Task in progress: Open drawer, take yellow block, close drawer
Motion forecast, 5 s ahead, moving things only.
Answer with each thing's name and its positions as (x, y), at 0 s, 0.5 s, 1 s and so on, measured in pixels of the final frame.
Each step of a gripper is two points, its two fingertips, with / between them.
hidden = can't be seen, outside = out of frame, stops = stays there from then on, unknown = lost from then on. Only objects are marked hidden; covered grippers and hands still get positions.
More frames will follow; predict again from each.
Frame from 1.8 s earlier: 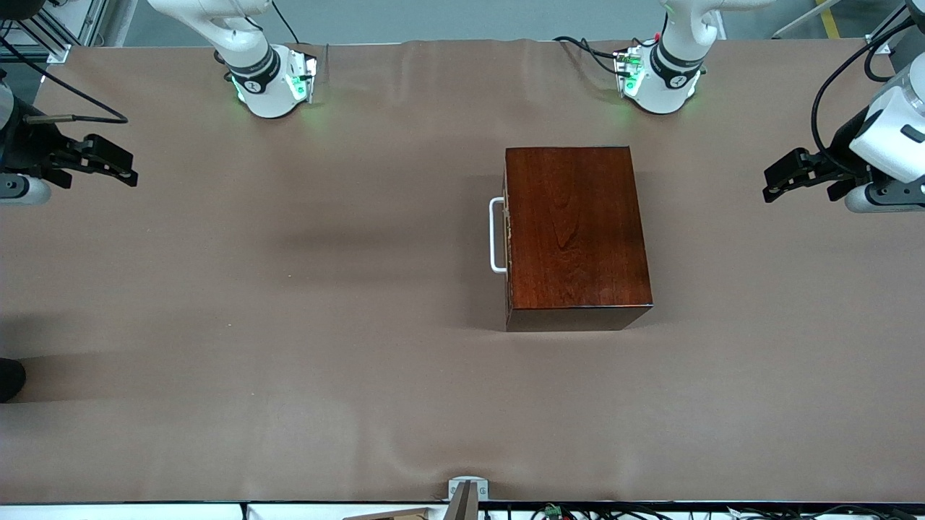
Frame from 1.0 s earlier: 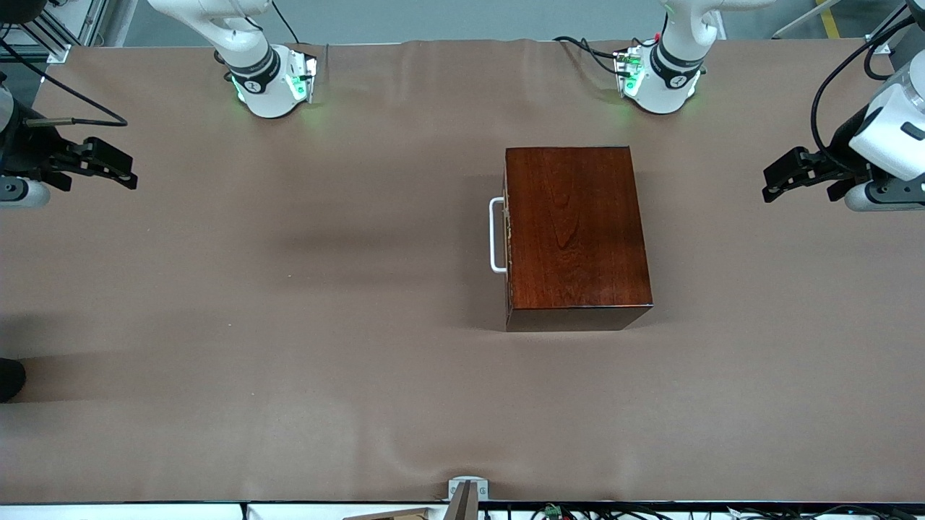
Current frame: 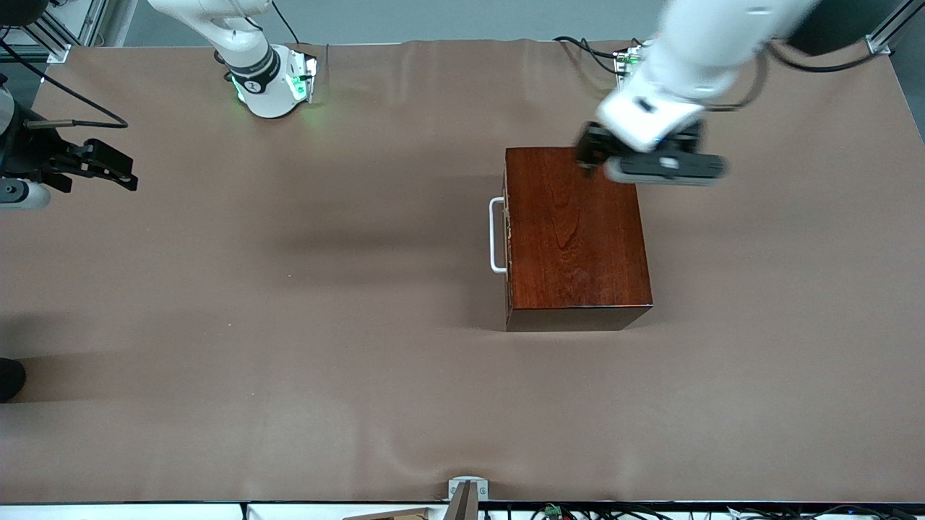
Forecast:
wooden drawer with white handle: (561, 235) (561, 235) (561, 235) (561, 235) (561, 235) (561, 235) (560, 235) (546, 235) (532, 236) (518, 237) (506, 237)
robot's left gripper: (586, 174)/(644, 177) (466, 160)/(517, 161) (444, 172)/(489, 172) (449, 188)/(489, 188) (459, 203)/(497, 203) (461, 219)/(499, 217) (455, 227)/(493, 224) (441, 233)/(480, 229) (426, 236)/(465, 234) (409, 235)/(449, 234) (397, 234)/(437, 235)
robot's right gripper: (73, 187)/(134, 185) (74, 188)/(135, 186) (75, 188)/(135, 187) (74, 189)/(135, 187) (76, 189)/(137, 187) (76, 190)/(137, 188) (73, 205)/(132, 204) stops

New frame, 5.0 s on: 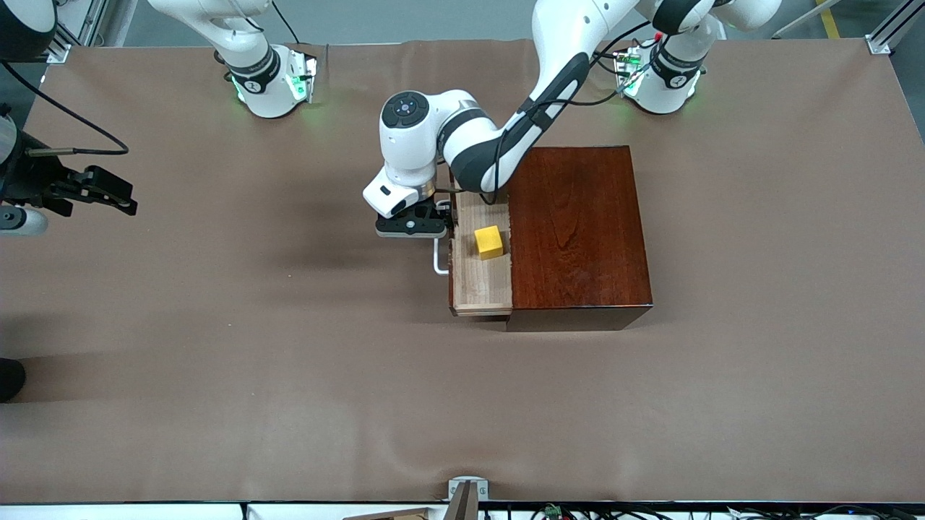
wooden drawer with white handle: (506, 237) (499, 237) (494, 237) (489, 237) stops
yellow block: (488, 241) (481, 241) (476, 241) (472, 241) stops
robot's left gripper: (396, 234)/(437, 235) (389, 234)/(430, 236) (377, 229)/(417, 232) (374, 238)/(417, 240) (461, 236)/(511, 224) (634, 207)/(689, 193) (721, 194)/(777, 189) (738, 198)/(795, 197) stops
robot's right gripper: (73, 211)/(133, 210) (76, 211)/(136, 210) (103, 210)/(161, 212) (134, 205)/(185, 215) (186, 194)/(233, 214) (274, 185)/(315, 214) (344, 196)/(374, 232) (400, 207)/(420, 247) (443, 212)/(452, 253) (461, 219)/(465, 259) (470, 223)/(473, 263)

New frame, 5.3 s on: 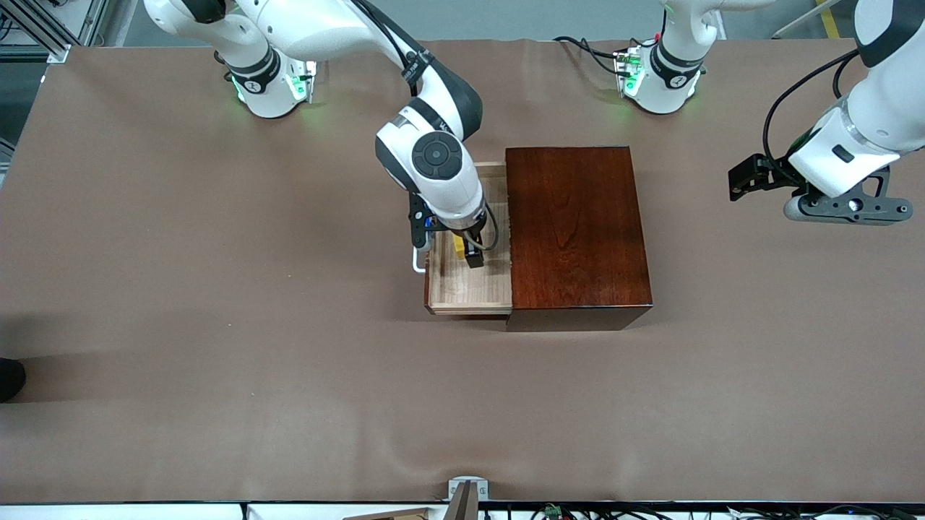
yellow block: (467, 241) (466, 242) (465, 242) (463, 243) (444, 243) (396, 244) (329, 249) (252, 270) (214, 295) (213, 311) (214, 326)
robot's left gripper: (734, 196)/(792, 200) (734, 196)/(792, 200) (734, 196)/(792, 200) (734, 196)/(792, 200) (734, 196)/(792, 200) (732, 196)/(791, 200) (692, 187)/(753, 197) (630, 176)/(689, 194) (568, 163)/(620, 187) (469, 149)/(506, 183) (423, 167)/(445, 209)
robot's right gripper: (474, 219)/(478, 258) (473, 220)/(477, 259) (473, 226)/(477, 256) (472, 234)/(475, 257) (457, 225)/(461, 250) (409, 229)/(417, 254) (327, 236)/(341, 260) (242, 258)/(262, 275) (205, 282)/(231, 286) (197, 308)/(222, 308) (203, 318)/(227, 319)

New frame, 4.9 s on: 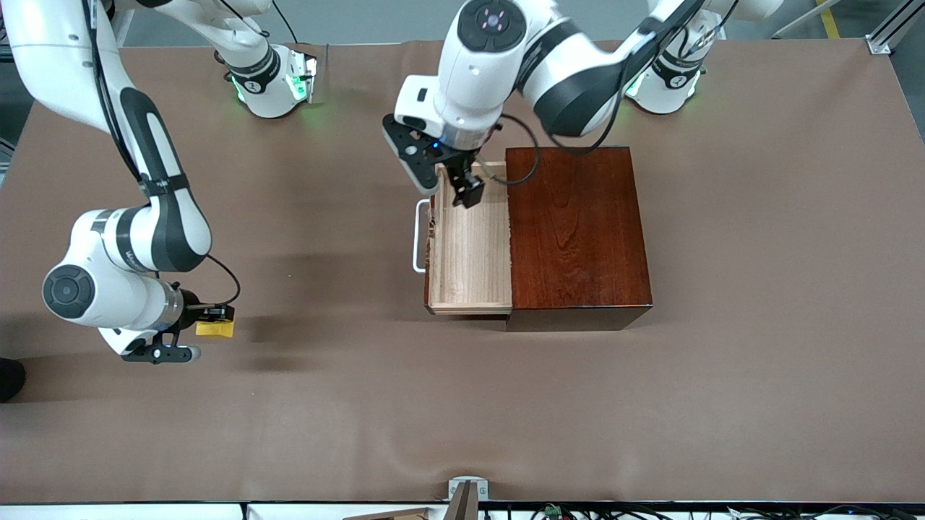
wooden drawer with white handle: (484, 237) (484, 237) (484, 237) (487, 237) (501, 237) (534, 236) (559, 235) stops
robot's left gripper: (429, 161)/(456, 202) (399, 186)/(412, 226) (407, 211)/(411, 250) (419, 211)/(420, 248) (437, 213)/(437, 251) (471, 212)/(472, 250) (498, 208)/(501, 247) (502, 209)/(506, 248) (474, 216)/(488, 250) (466, 194)/(514, 208) (612, 200)/(674, 195)
robot's right gripper: (204, 316)/(228, 316) (199, 326)/(222, 327) (203, 331)/(225, 333) (198, 327)/(234, 330) (170, 310)/(211, 313) (152, 287)/(199, 287) (123, 245)/(176, 242) (100, 201)/(159, 196) (99, 198)/(158, 192) stops

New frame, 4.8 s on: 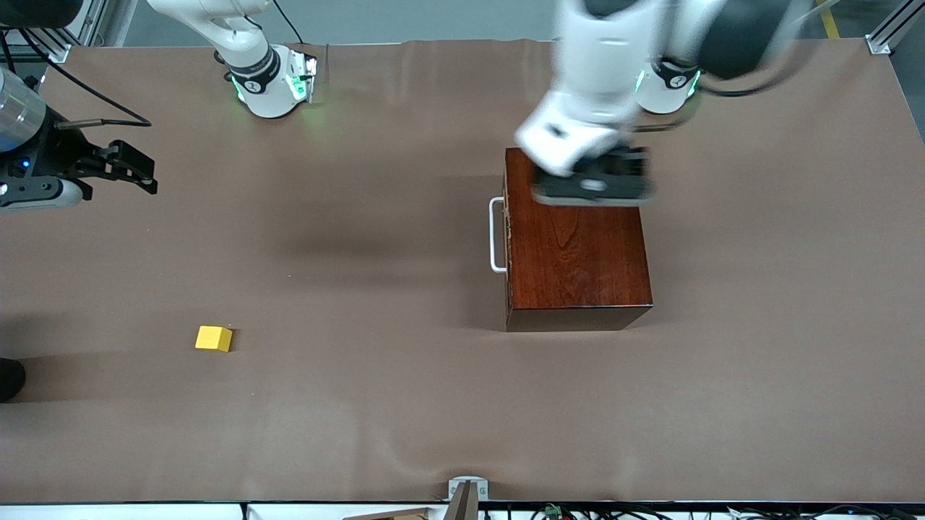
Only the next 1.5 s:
robot's left gripper: (552, 196)/(612, 197) (703, 190)/(767, 189) (774, 186)/(834, 187) (766, 189)/(826, 190)

